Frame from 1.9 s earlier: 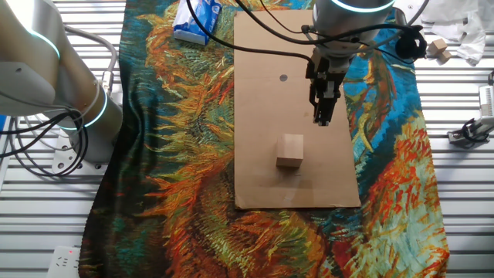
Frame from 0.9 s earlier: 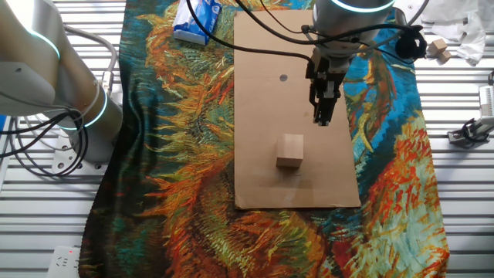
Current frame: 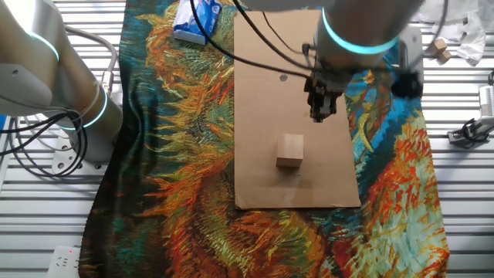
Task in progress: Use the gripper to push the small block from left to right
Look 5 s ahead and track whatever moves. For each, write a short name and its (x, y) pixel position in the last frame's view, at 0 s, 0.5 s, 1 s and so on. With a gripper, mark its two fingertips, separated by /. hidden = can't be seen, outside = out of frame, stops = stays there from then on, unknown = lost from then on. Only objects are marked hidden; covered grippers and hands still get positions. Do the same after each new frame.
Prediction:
gripper: (314, 86)/(314, 113) (314, 97)/(314, 102) (314, 100)/(314, 100) (314, 101)/(314, 101) (313, 106)/(313, 106) (313, 132)/(313, 132) (310, 151)/(310, 151) (314, 155)/(314, 155) (313, 158)/(313, 158) (311, 160)/(311, 160) (310, 162)/(310, 162)

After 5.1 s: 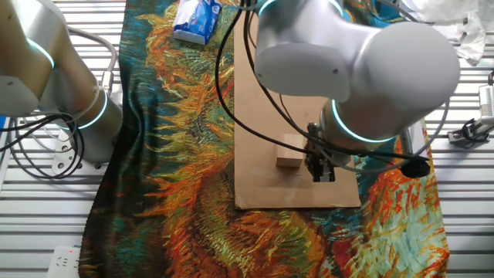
gripper: (310, 161)/(310, 161) (310, 162)/(310, 162) (310, 161)/(310, 161) (310, 161)/(310, 161) (310, 161)/(310, 161) (310, 161)/(310, 161) (312, 162)/(312, 162) (344, 163)/(344, 163) (352, 159)/(352, 159) (322, 160)/(322, 160) (305, 160)/(305, 160)

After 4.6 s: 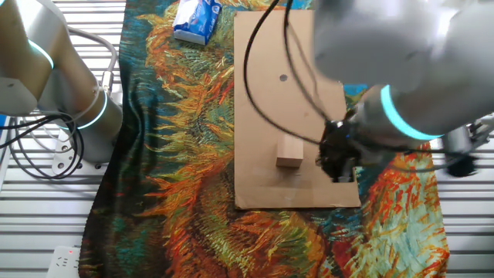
gripper: (319, 161)/(319, 161) (304, 160)/(304, 160) (302, 157)/(302, 157) (302, 157)/(302, 157) (300, 156)/(300, 156) (291, 153)/(291, 153) stops

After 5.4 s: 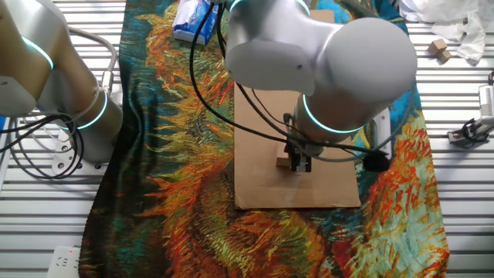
gripper: (292, 153)/(292, 153) (292, 152)/(292, 152) (291, 152)/(291, 152) (291, 153)/(291, 153) (290, 155)/(290, 155) (282, 159)/(282, 159) (273, 161)/(273, 161) (284, 159)/(284, 159) (280, 164)/(280, 164) (285, 165)/(285, 165) (286, 164)/(286, 164)

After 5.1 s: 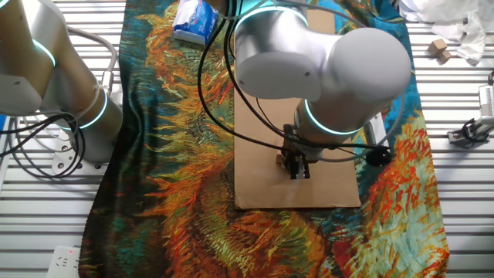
wooden block: (289, 148) (290, 138) (290, 127) (290, 117) (290, 97) (289, 85) (288, 78) (286, 72) stops
gripper: (286, 164)/(286, 164) (287, 157)/(287, 157) (290, 140)/(290, 140) (287, 127)/(287, 127) (289, 111)/(289, 111) (294, 98)/(294, 98) (298, 88)/(298, 88) (299, 79)/(299, 79) (302, 73)/(302, 73) (305, 69)/(305, 69) (304, 69)/(304, 69)

